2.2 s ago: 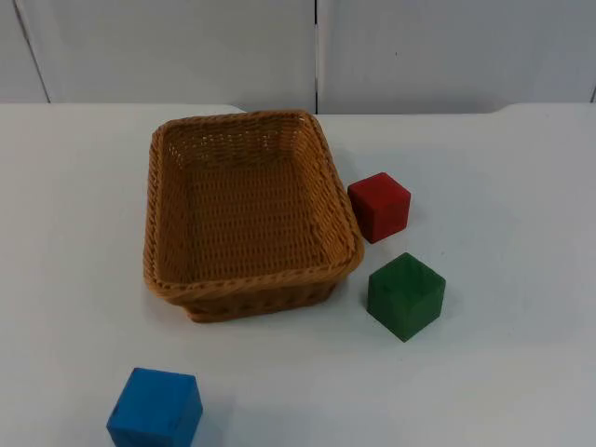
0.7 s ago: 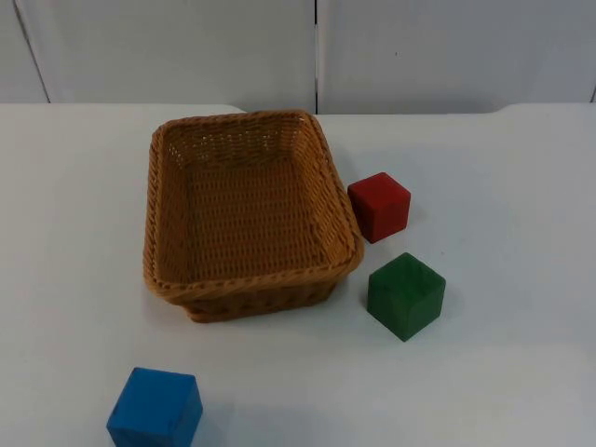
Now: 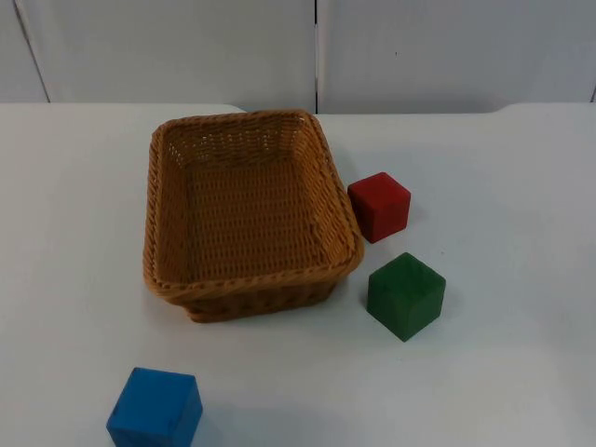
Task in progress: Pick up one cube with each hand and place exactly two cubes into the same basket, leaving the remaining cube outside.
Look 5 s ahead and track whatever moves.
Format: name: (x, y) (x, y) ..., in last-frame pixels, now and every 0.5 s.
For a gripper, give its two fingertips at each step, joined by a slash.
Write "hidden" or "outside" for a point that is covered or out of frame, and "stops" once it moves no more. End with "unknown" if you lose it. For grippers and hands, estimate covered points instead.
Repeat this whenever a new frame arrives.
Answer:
blue cube: (155, 413) (155, 413) (155, 413) (155, 413) (155, 413) (155, 413) (155, 413) (151, 413) (144, 412) (137, 410) (129, 381)
green cube: (406, 296) (406, 296) (406, 296) (406, 296) (406, 296) (406, 296) (406, 296) (407, 295) (409, 294) (413, 291) (430, 258)
robot's left gripper: outside outside outside outside/(13, 283) (8, 278)/(104, 304) (74, 349)/(165, 377) (84, 374)/(175, 397) (88, 396)/(176, 419) (89, 402)/(175, 425) (109, 408)/(158, 418) (113, 387)/(163, 395)
robot's right gripper: outside outside (585, 172)/outside (446, 223)/(516, 192) (428, 245)/(496, 212) (421, 274)/(484, 237) (385, 290)/(442, 248) (379, 310)/(434, 269) (378, 320)/(432, 279) (391, 308)/(420, 286) (408, 294)/(437, 270)

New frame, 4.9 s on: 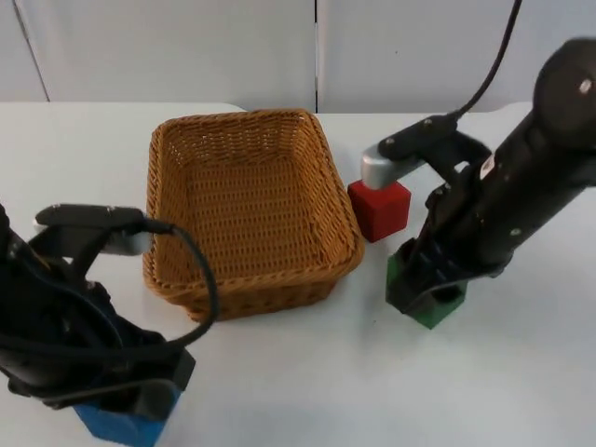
blue cube: (128, 401) (130, 302) (126, 268) (126, 241) (133, 223) (141, 206) (193, 197) (216, 214) (219, 241) stops
green cube: (426, 283) (446, 159) (444, 131) (431, 112) (403, 104) (375, 96) (304, 84) (275, 118) (271, 143) (269, 153) (268, 161)
robot's left gripper: (111, 399)/(161, 408) (105, 299)/(158, 306) (90, 246)/(144, 252) (91, 242)/(145, 248) (94, 216)/(149, 217) (106, 213)/(160, 214) (183, 185)/(228, 194) (203, 202)/(243, 217) (204, 235)/(241, 250) (204, 234)/(241, 249) (193, 206)/(255, 230)
robot's right gripper: (403, 301)/(432, 278) (421, 181)/(453, 158) (423, 148)/(457, 125) (414, 126)/(450, 104) (411, 108)/(448, 87) (355, 115)/(389, 97) (273, 92)/(304, 78) (254, 128)/(282, 114) (251, 143)/(280, 131) (252, 149)/(280, 137) (243, 123)/(282, 107)

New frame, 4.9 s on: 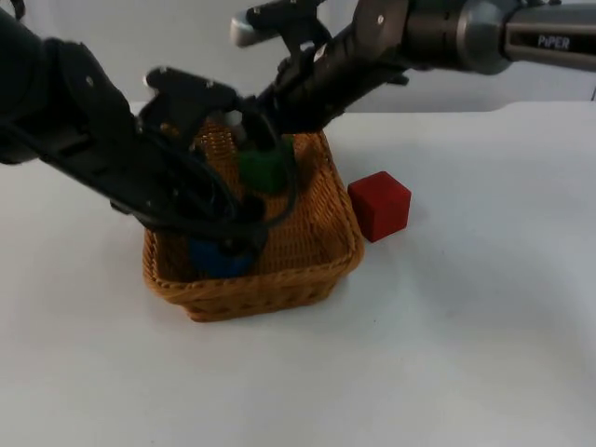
robot's left gripper: (194, 221)/(254, 245) (191, 121)/(260, 144) outside outside outside outside outside outside outside outside outside
robot's right gripper: (244, 140)/(283, 123) outside outside outside outside (442, 13)/outside outside outside outside outside outside

